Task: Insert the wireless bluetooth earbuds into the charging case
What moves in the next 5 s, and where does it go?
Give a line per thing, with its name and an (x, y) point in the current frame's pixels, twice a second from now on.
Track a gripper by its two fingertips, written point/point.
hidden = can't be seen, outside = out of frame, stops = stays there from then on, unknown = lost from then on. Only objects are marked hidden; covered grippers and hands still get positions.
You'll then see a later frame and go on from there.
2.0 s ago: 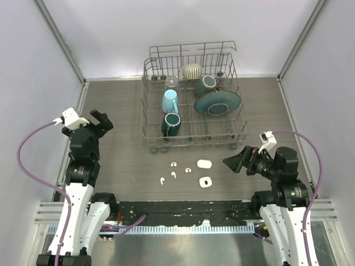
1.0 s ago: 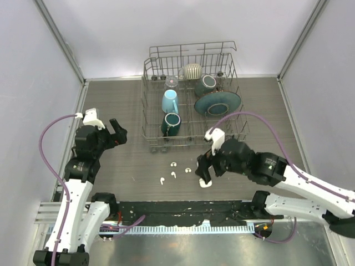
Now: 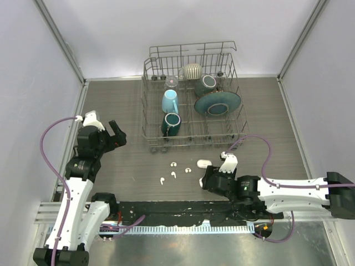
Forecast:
white charging case: (206, 182) hidden (201, 182) (199, 182) (199, 182) (199, 182) (199, 182) (199, 182) hidden hidden hidden
robot's left gripper: (106, 140)/(124, 134) (101, 145)/(117, 135) (100, 148)/(114, 134) (107, 139)/(124, 131) (112, 137)/(130, 133) stops
robot's right gripper: (204, 180)/(219, 181) (200, 180)/(213, 181) (198, 178)/(208, 181) (193, 174)/(210, 172) (197, 179)/(210, 169) (193, 188)/(203, 175) (192, 185)/(203, 172) (192, 185)/(203, 173) (192, 184)/(203, 175) (193, 183)/(202, 176) (187, 176)/(198, 173)

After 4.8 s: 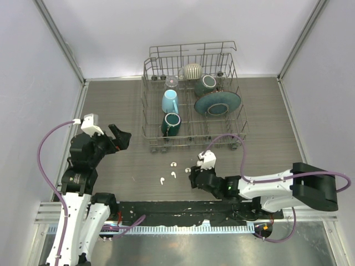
white charging case: hidden hidden (195, 180) (195, 180) (195, 180) (195, 180) (194, 180) (191, 177) (189, 168) (189, 161) (190, 159)
robot's left gripper: (112, 137)/(130, 133) (112, 137)/(129, 133) (112, 137)/(130, 133) (113, 138)/(130, 134) (113, 138)/(130, 134) (113, 137)/(130, 134) (111, 138)/(128, 133) (121, 138)/(136, 134) (150, 146)/(158, 148) (175, 156)/(184, 161) (185, 156)/(192, 161)
robot's right gripper: (191, 176)/(201, 173) (188, 179)/(201, 176) (191, 183)/(205, 173) (189, 188)/(200, 173) (189, 188)/(200, 173) (191, 184)/(201, 172) (192, 183)/(198, 176) (189, 182)/(194, 173) (187, 170)/(191, 159) (185, 165)/(190, 154) (185, 164)/(190, 152)

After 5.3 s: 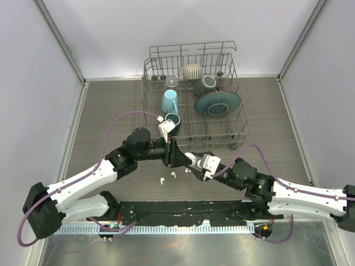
white charging case: (190, 159) (182, 154) (176, 148) (176, 144) (177, 146) (178, 147) (178, 148) (178, 147) (177, 146) (172, 148) (170, 149)
robot's left gripper: (188, 158)/(191, 160) (186, 155)/(187, 156) (174, 147)/(176, 151) (176, 144)/(178, 148) (177, 146)/(179, 149) (178, 144)/(180, 151) (176, 141)/(181, 152) (177, 142)/(182, 152) (179, 145)/(181, 149) (172, 148)/(174, 152) (171, 147)/(173, 152)
robot's right gripper: (186, 165)/(191, 153) (187, 162)/(198, 147) (188, 147)/(199, 145) (180, 146)/(183, 153) (179, 141)/(179, 150) (177, 142)/(176, 148) (178, 141)/(176, 148) (178, 142)/(176, 149) (178, 141)/(176, 150) (180, 143)/(188, 141) (174, 152)/(184, 149)

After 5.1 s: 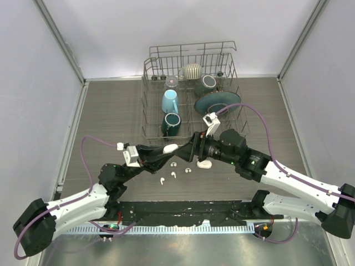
white charging case: (170, 149) (171, 150) (171, 150) (168, 147) (167, 147) (168, 147) (169, 147) (168, 147) (165, 145) (158, 146) (153, 148)
robot's left gripper: (171, 148)/(173, 152) (172, 149)/(174, 153) (174, 153)/(175, 158) (168, 148)/(171, 152) (169, 148)/(172, 153) (170, 148)/(172, 153) (170, 148)/(173, 152) (171, 148)/(173, 153) (166, 146)/(169, 150) (160, 147)/(163, 151) (154, 148)/(157, 152)
robot's right gripper: (174, 152)/(184, 149) (174, 152)/(184, 149) (176, 142)/(184, 141) (177, 143)/(183, 142) (169, 148)/(172, 151) (168, 150)/(169, 152) (169, 149)/(170, 151) (170, 149)/(172, 150) (180, 148)/(186, 147) (187, 163)/(194, 163) (181, 169)/(189, 166)

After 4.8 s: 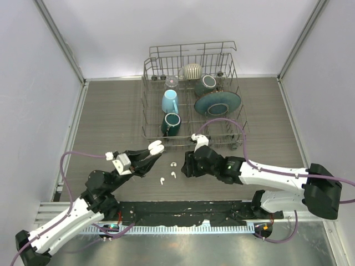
white charging case: (156, 147) (147, 148) (145, 147) stops
robot's left gripper: (158, 148)/(160, 152) (149, 149)/(152, 153) (146, 148)/(150, 151) stops
robot's right gripper: (183, 169)/(191, 167) (176, 171)/(184, 168) (171, 173)/(178, 170) (170, 174)/(177, 171) (171, 175)/(177, 171) (172, 174)/(176, 171) (176, 177)/(180, 175) stops

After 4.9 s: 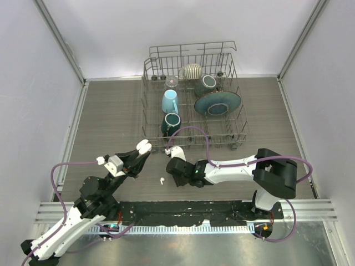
white charging case: (144, 147) (144, 147) (144, 147) (144, 147) (144, 147) (145, 147) (146, 147) (147, 147) (148, 146) (150, 147) (152, 149)
white stemmed earbud: hidden hidden hidden hidden hidden hidden hidden hidden hidden (172, 143) (164, 146)
robot's left gripper: (145, 147)/(149, 151) (145, 147)/(149, 151) (145, 147)/(149, 151) (145, 147)/(149, 151) (145, 147)/(149, 151) (145, 148)/(149, 151) (145, 148)/(149, 151) (146, 148)/(149, 151) (146, 147)/(149, 151) (152, 148)/(155, 152) (156, 151)/(159, 155)
robot's right gripper: (176, 179)/(181, 177) (176, 180)/(181, 177) (177, 179)/(181, 177) (177, 179)/(182, 177) (178, 180)/(183, 178) (178, 180)/(183, 177) (177, 180)/(183, 177) (179, 179)/(182, 177) (179, 168)/(182, 166) (170, 143)/(174, 141) (160, 146)/(163, 143)

